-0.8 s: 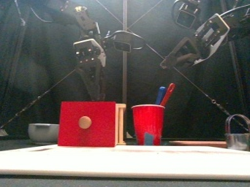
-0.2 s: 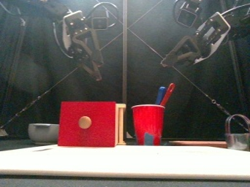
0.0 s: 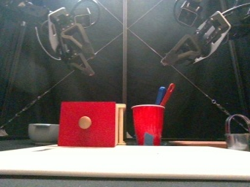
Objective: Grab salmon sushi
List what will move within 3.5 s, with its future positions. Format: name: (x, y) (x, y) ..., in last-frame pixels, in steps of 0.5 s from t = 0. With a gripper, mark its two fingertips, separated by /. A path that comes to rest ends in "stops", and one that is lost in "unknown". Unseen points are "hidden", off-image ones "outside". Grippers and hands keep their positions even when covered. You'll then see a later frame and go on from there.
left gripper: (93, 57)/(92, 75) (74, 41)/(78, 61) (77, 50)/(77, 69) (81, 60)/(78, 78) (67, 75)/(54, 88) (38, 95)/(10, 101) (1, 118)/(0, 119) (0, 130)/(0, 132)
right gripper: (162, 62)/(164, 64) (162, 54)/(164, 57) (161, 55)/(164, 57) (161, 57)/(163, 59) (163, 64)/(165, 66) (166, 71)/(168, 73) (168, 77)/(170, 79) (168, 78)/(171, 80)

